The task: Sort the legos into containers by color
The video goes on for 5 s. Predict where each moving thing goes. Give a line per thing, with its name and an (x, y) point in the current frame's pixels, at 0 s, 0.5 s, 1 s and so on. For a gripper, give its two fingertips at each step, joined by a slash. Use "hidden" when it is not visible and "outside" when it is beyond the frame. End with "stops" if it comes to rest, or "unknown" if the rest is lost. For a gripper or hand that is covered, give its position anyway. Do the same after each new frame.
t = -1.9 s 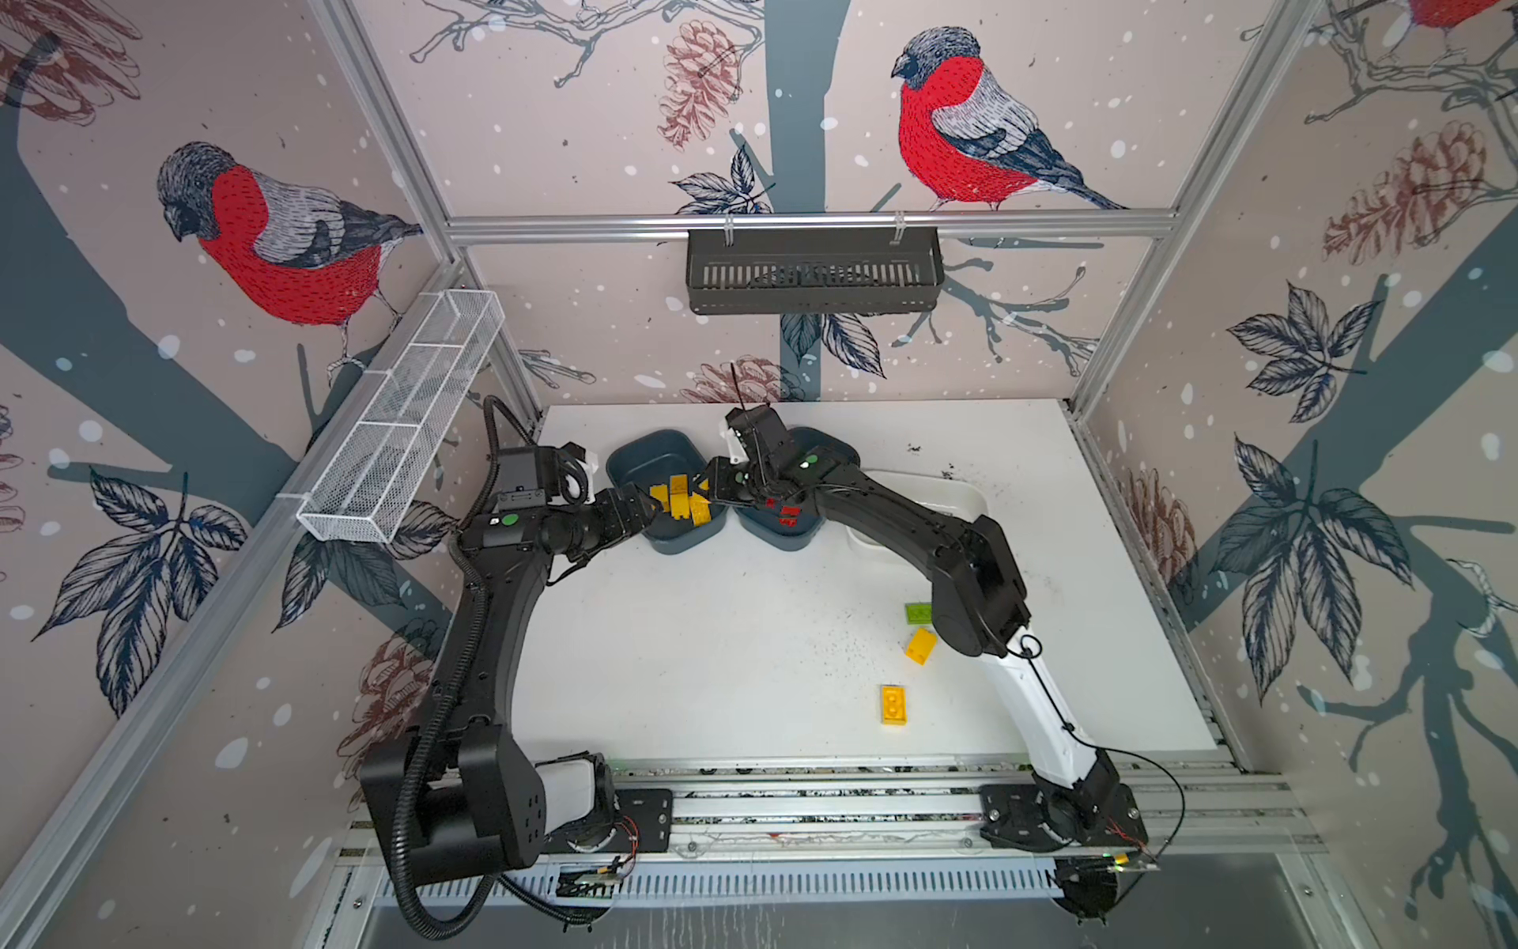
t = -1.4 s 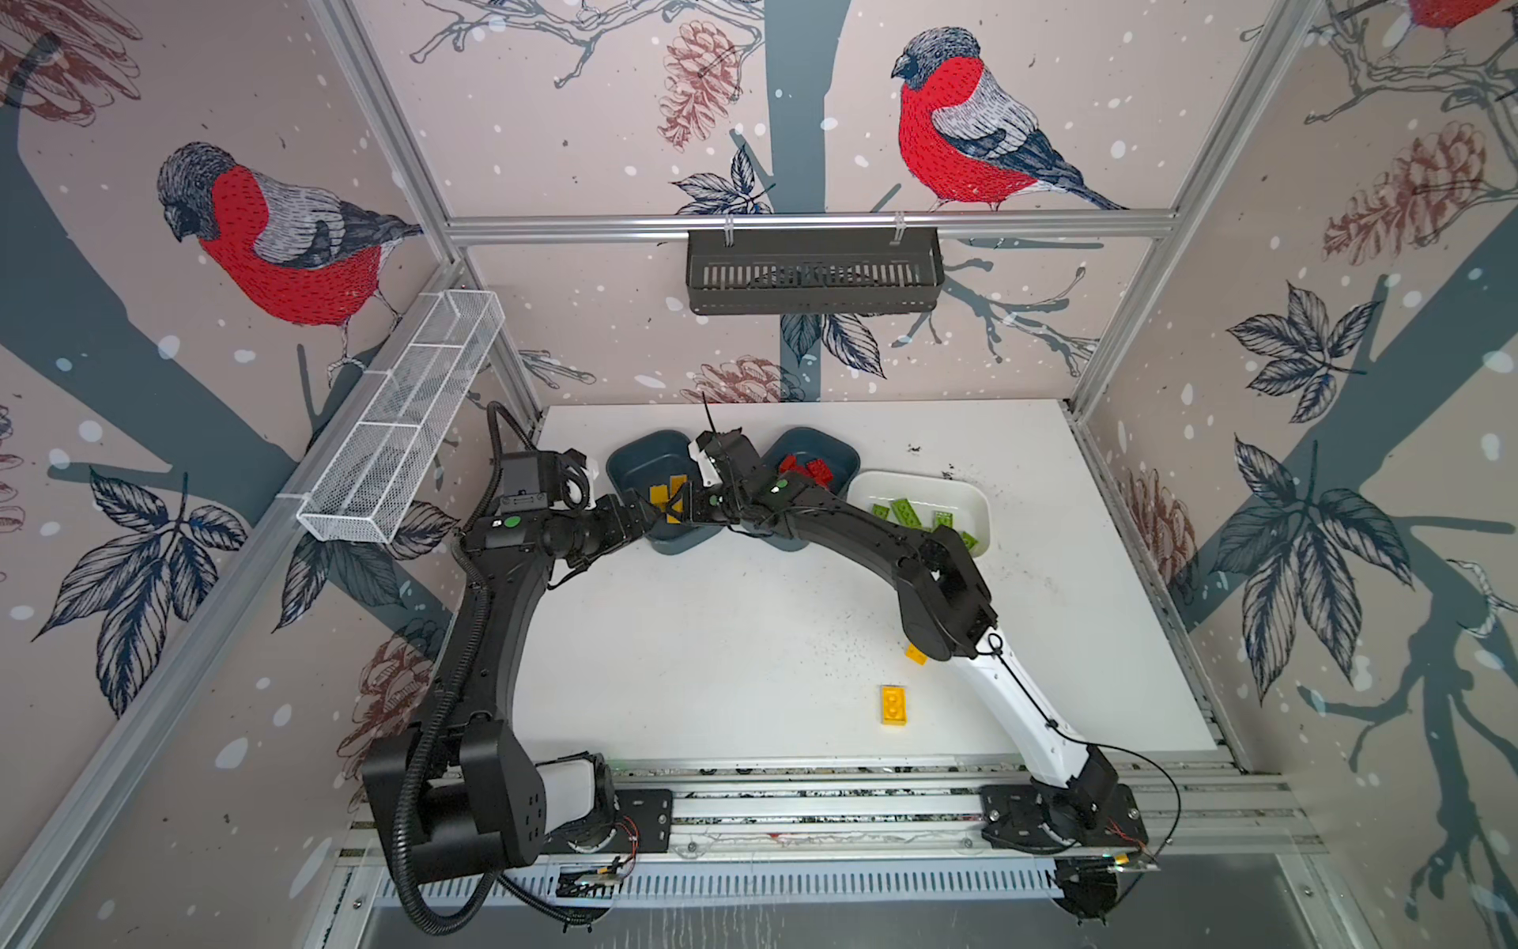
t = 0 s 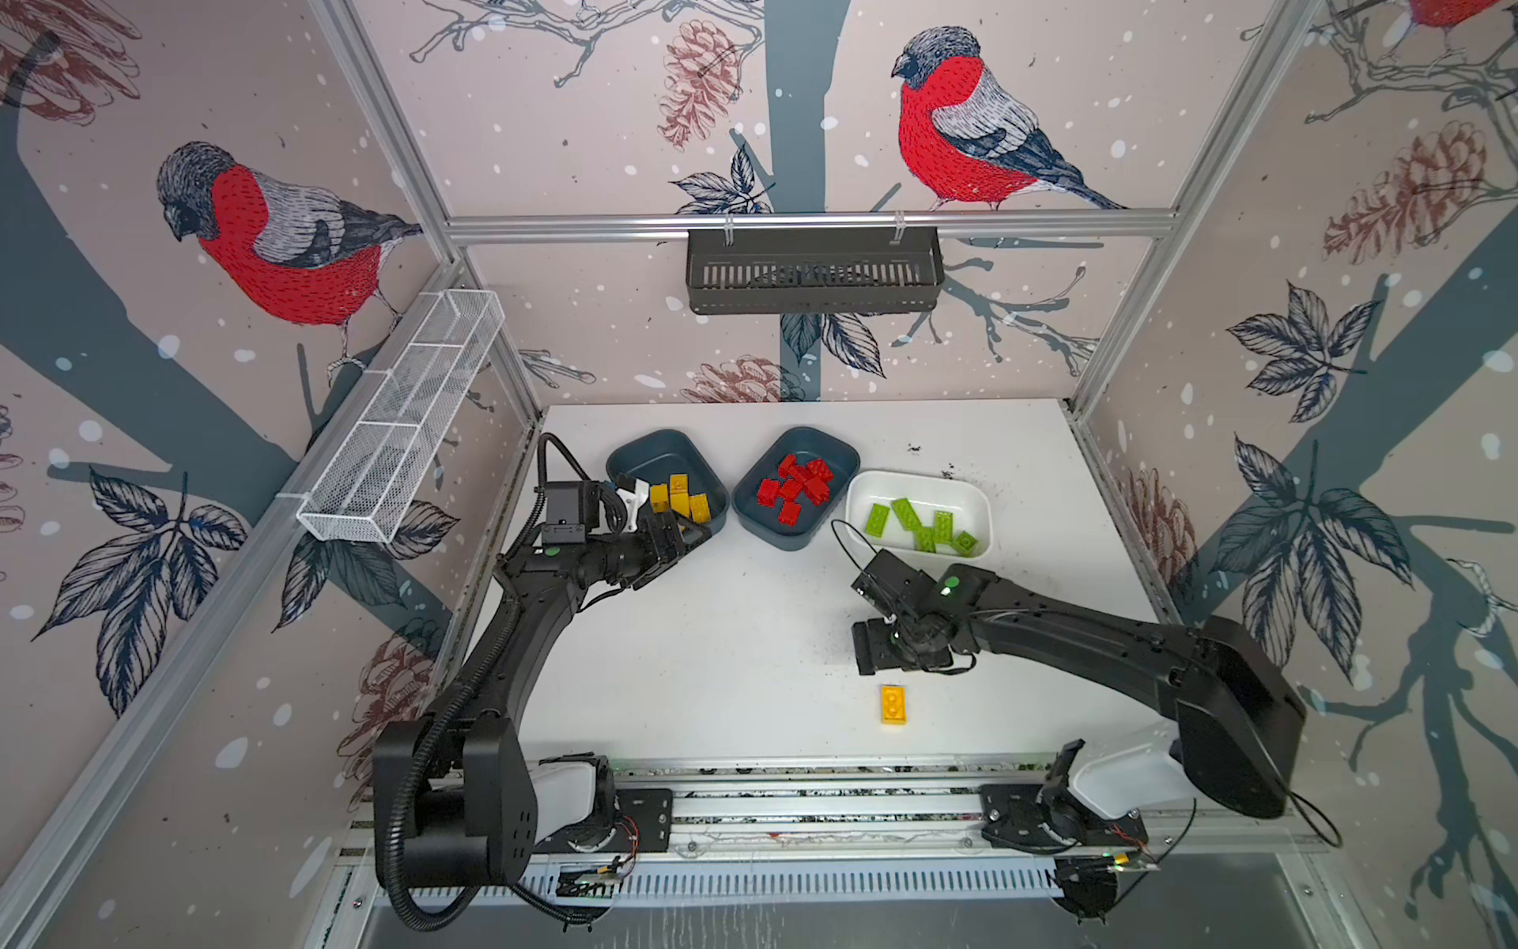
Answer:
yellow lego brick: (892, 702) (892, 702) (837, 636) (745, 524) (688, 508) (659, 509) stops
yellow lego brick: hidden hidden hidden (920, 645) (920, 645) (920, 645) (920, 645) (920, 645) (920, 645) (870, 601) (748, 505)
robot's left gripper: (678, 557)/(709, 533) (678, 558)/(710, 536) (675, 552)/(708, 530) (640, 549)/(679, 526) (623, 558)/(665, 533) (627, 565)/(668, 540) (646, 560)/(681, 536) (673, 563)/(706, 540) (674, 557)/(708, 536) (669, 552)/(705, 532) (639, 549)/(679, 526)
robot's right gripper: (857, 659)/(907, 657) (870, 706)/(901, 704) (858, 659)/(873, 658) (740, 522)/(754, 519) (673, 496)/(686, 493) (662, 486)/(690, 481) (772, 535)/(809, 528) (889, 620)/(936, 632) (906, 635)/(935, 649) (872, 586)/(889, 592) (723, 485)/(738, 486)

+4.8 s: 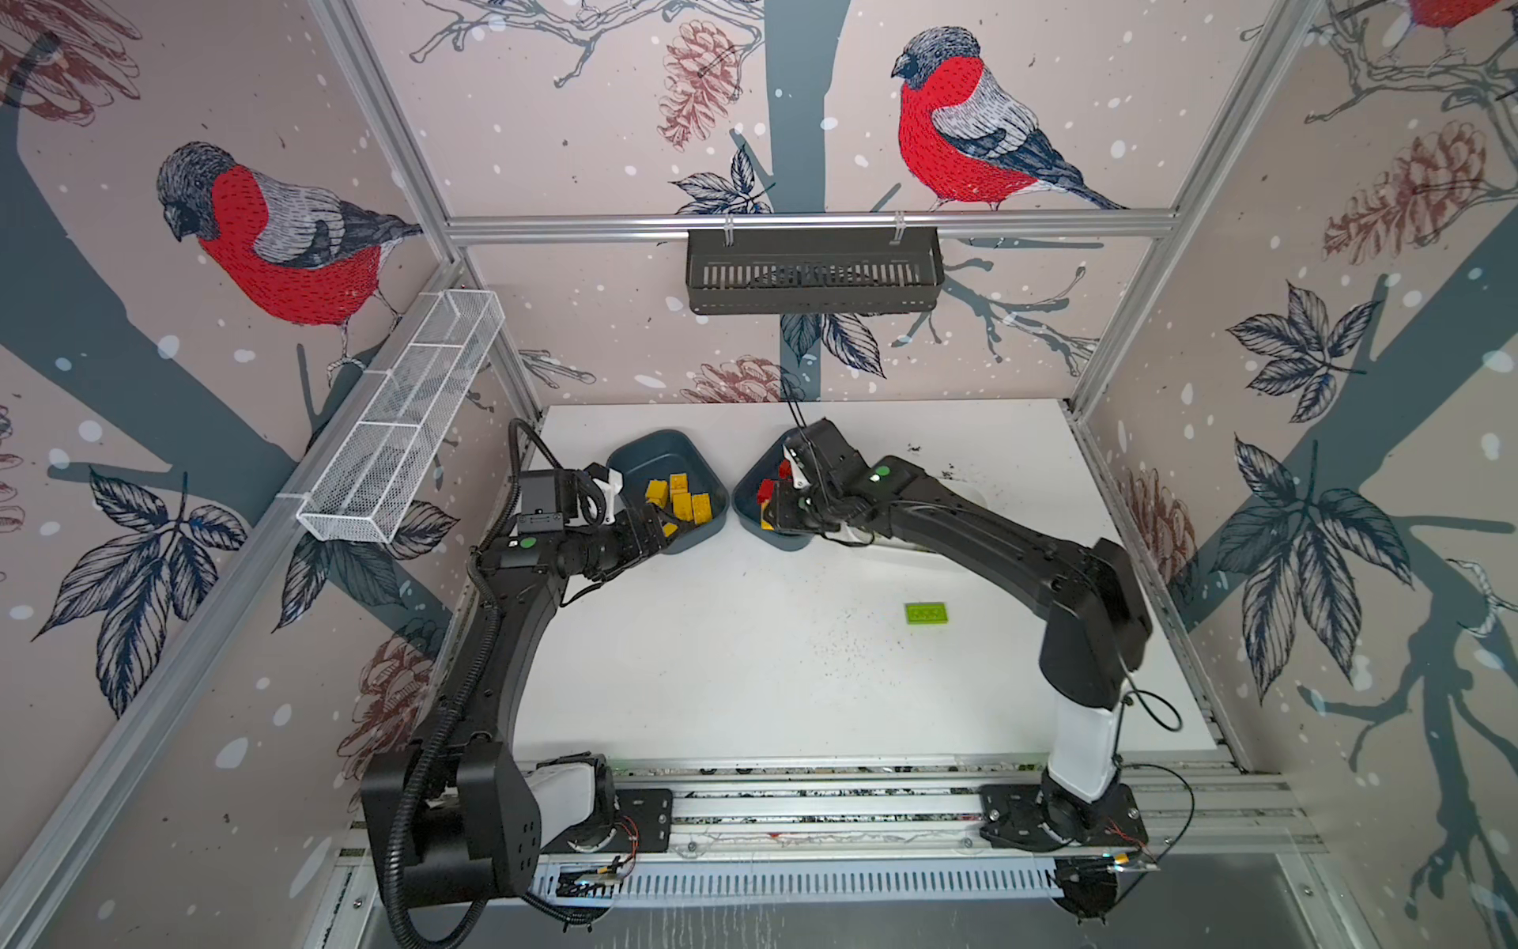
yellow lego brick: (771, 512) (702, 489) stops
robot's left gripper: (645, 548)/(683, 526) (637, 556)/(677, 533) (641, 567)/(680, 543) (662, 565)/(697, 541) (685, 558)/(718, 539) (690, 553)/(721, 534) (690, 555)/(722, 537) (690, 557)/(722, 539) stops
robot's right gripper: (766, 514)/(781, 516) (696, 475)/(710, 474) (702, 470)/(737, 467) (832, 536)/(874, 546) (916, 589)/(950, 630) (922, 588)/(942, 636) (917, 586)/(932, 620) (915, 597)/(928, 624) (913, 605)/(927, 629) (918, 612)/(927, 626) (938, 575)/(948, 591)

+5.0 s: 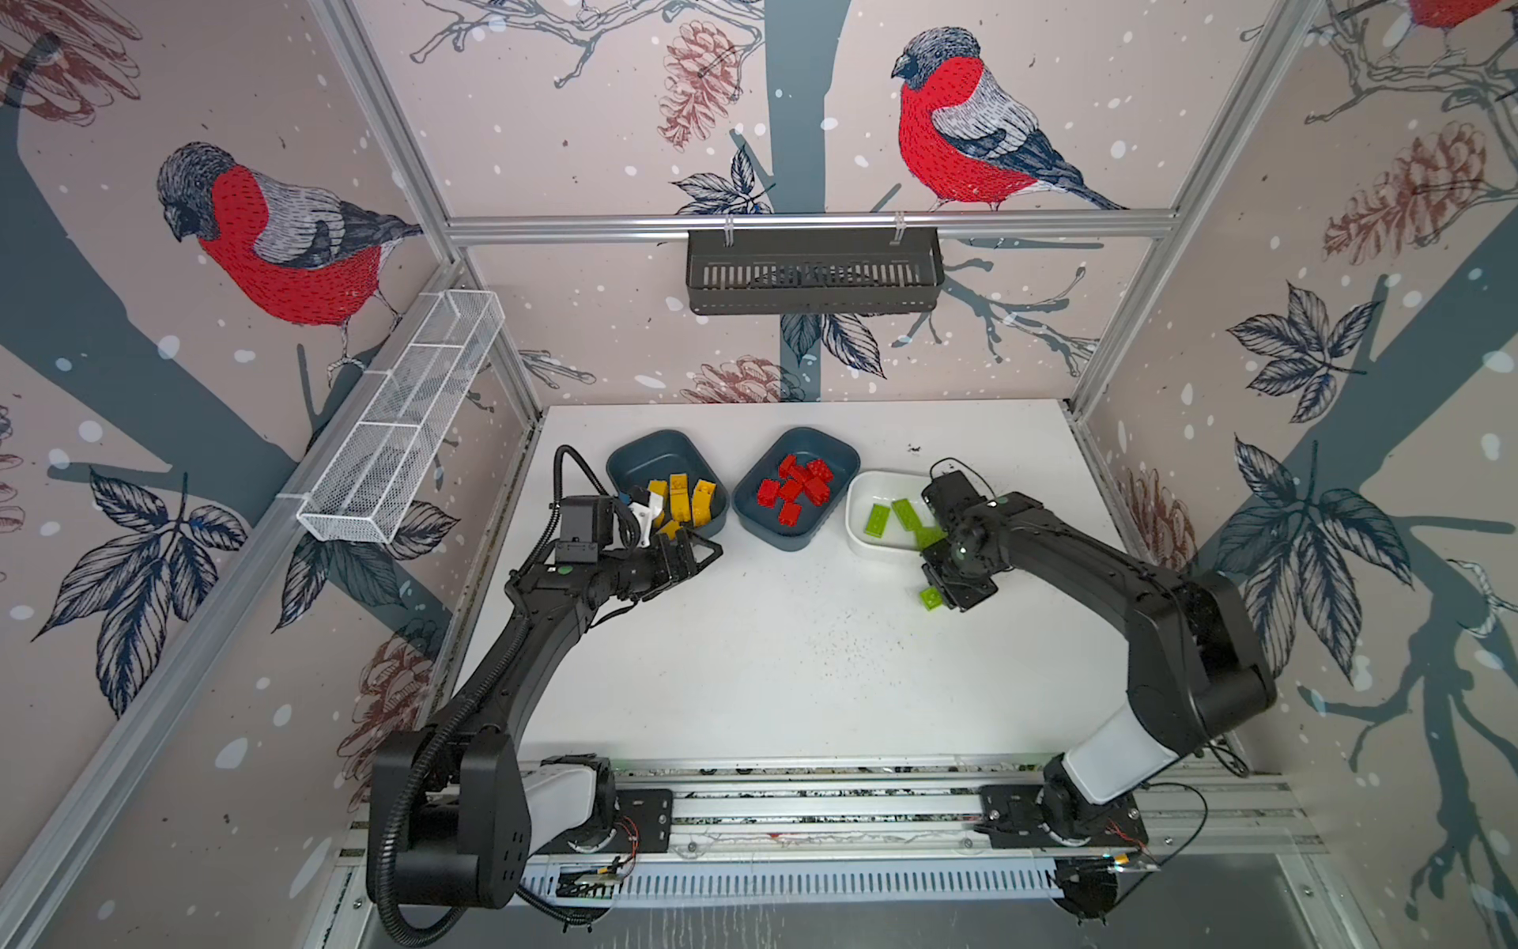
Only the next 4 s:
green lego brick: (939, 593) (968, 517) (937, 511) stops
robot's left gripper: (687, 568)/(720, 550) (703, 540)/(730, 521) (709, 523)/(736, 504) (702, 508)/(732, 492) (583, 524)/(637, 512) (570, 542)/(626, 535) (568, 508)/(626, 502) (580, 529)/(635, 522) (589, 537)/(644, 534)
robot's right gripper: (934, 582)/(943, 597) (965, 501)/(977, 514) (926, 492)/(944, 509) (935, 471)/(965, 498) (1004, 506)/(1060, 524) (1024, 534)/(1083, 549) (1016, 534)/(1077, 542) (997, 533)/(1057, 536) (993, 532)/(1053, 535)

